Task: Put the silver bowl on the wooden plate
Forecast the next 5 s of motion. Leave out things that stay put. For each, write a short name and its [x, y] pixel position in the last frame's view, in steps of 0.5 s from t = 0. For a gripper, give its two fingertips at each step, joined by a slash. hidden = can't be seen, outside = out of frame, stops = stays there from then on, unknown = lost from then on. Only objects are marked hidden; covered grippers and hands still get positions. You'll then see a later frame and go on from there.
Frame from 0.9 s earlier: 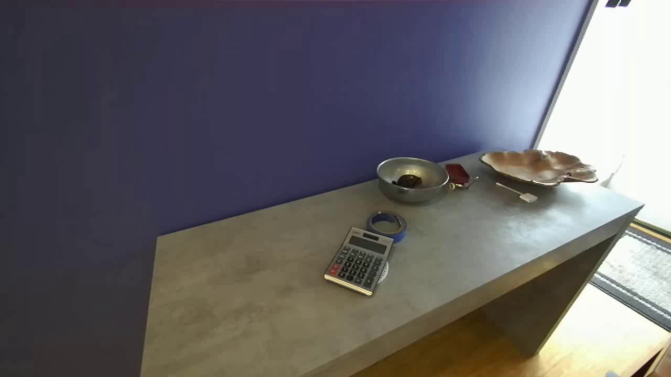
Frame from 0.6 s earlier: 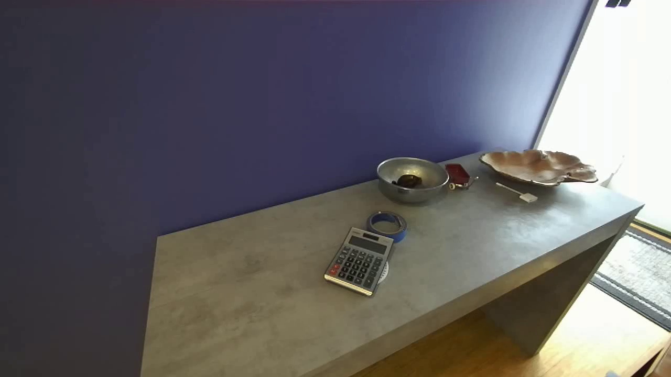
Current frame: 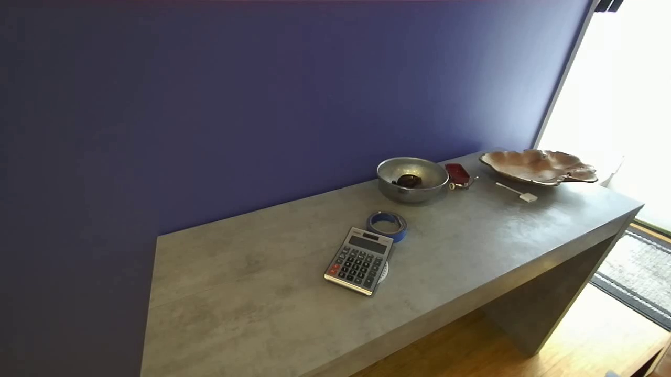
gripper: [610, 13]/[598, 13] [545, 56]/[525, 53] [510, 113]/[481, 110] [509, 116]/[479, 113] [500, 124]/[469, 121] [492, 124]/[463, 121] [455, 141]/[431, 137] [446, 157]/[423, 154] [434, 165]/[421, 162] [434, 170]/[425, 169] [434, 173]/[433, 173]

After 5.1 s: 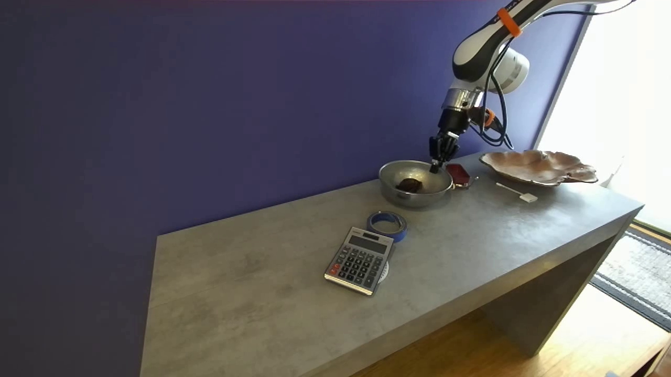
silver bowl: [416, 183] [414, 175] [425, 177] [440, 176] [464, 172] [488, 167] [497, 147] [506, 146] [524, 148] [544, 157] [548, 158]
gripper: [435, 174]/[434, 173] [434, 168]/[433, 168] [441, 157]/[439, 157] [466, 174]/[464, 174] [476, 177]/[474, 176] [523, 172]/[520, 170] [534, 151]/[531, 149] [538, 150]/[536, 148] [560, 164]/[557, 162] [579, 173]/[577, 171] [581, 172]/[579, 169]

